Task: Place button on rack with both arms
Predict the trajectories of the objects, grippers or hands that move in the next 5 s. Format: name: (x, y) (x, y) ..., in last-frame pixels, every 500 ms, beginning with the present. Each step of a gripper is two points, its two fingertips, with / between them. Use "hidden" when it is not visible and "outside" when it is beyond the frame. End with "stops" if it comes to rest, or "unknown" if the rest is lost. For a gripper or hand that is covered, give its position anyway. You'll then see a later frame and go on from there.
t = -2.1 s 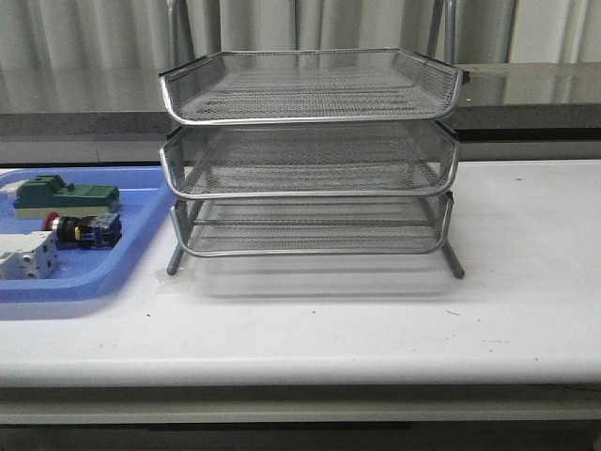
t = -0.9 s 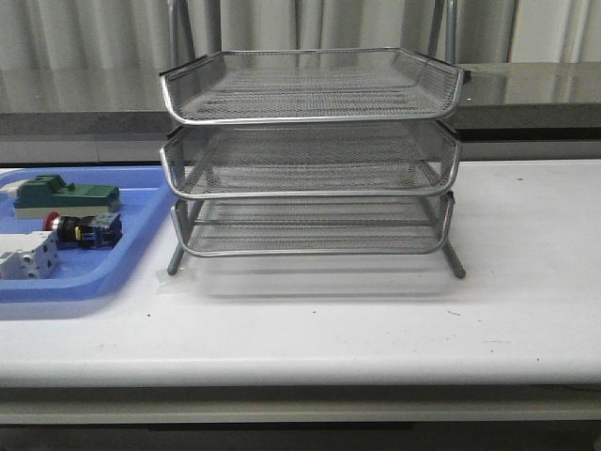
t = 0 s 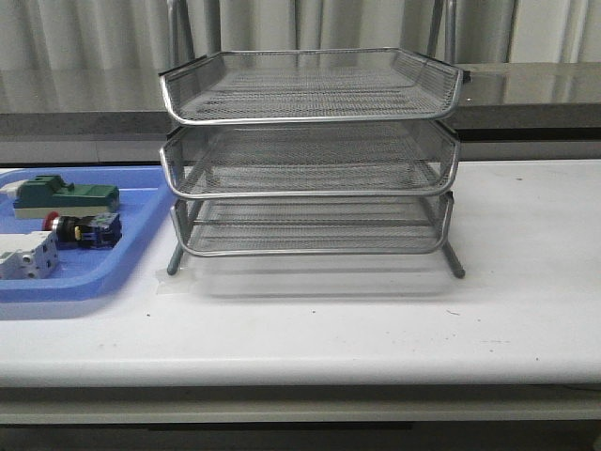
silver mesh tray: (310, 160) (310, 160) (310, 160) (310, 160) (310, 160) (309, 173) (309, 189) (308, 199) stops
robot's right gripper: outside outside (477, 157)/(524, 191) (416, 150)/(452, 182) (392, 172)/(422, 200) (399, 189)/(414, 203) (429, 236)/(446, 252) (429, 247)/(483, 288) (503, 257)/(575, 288) outside outside

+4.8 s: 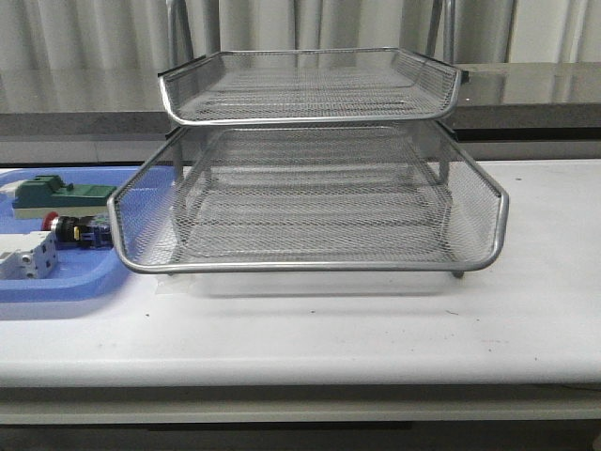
robot's left gripper: outside outside outside outside outside outside outside outside/(38, 111) (63, 182)/(83, 207) (83, 214)/(99, 240) (89, 228)/(105, 255)

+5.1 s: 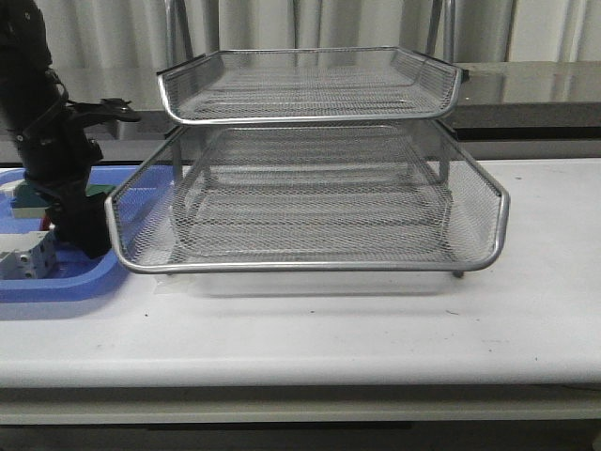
red-capped push button: (83, 230) (82, 227) (66, 138) (55, 45) (115, 32) (269, 152) (291, 201) (304, 206) stops
robot's left gripper: (89, 229)/(104, 255) (94, 231)/(101, 244) (88, 155)/(99, 164) (47, 17)/(61, 27) (144, 13)/(154, 24) (302, 147)/(315, 164) (309, 163)/(329, 192) (313, 130)/(339, 159) outside outside outside

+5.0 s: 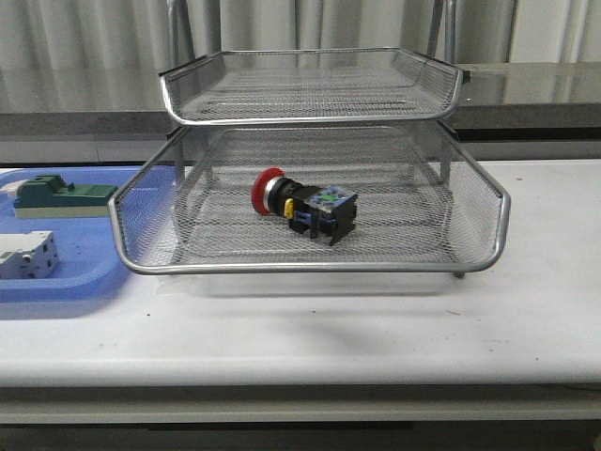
red-capped push button: (304, 206) (304, 206) (304, 206) (304, 206) (304, 206) (305, 190) (306, 174) (306, 159) stops
silver mesh tray: (308, 199) (308, 199) (308, 199) (308, 199) (308, 199) (309, 187) (309, 175) (310, 163) stops
robot's right gripper: outside outside outside outside outside (432, 332)/(432, 332) (298, 344)/(298, 344) (319, 248)/(319, 248) (339, 169)/(339, 169) outside outside

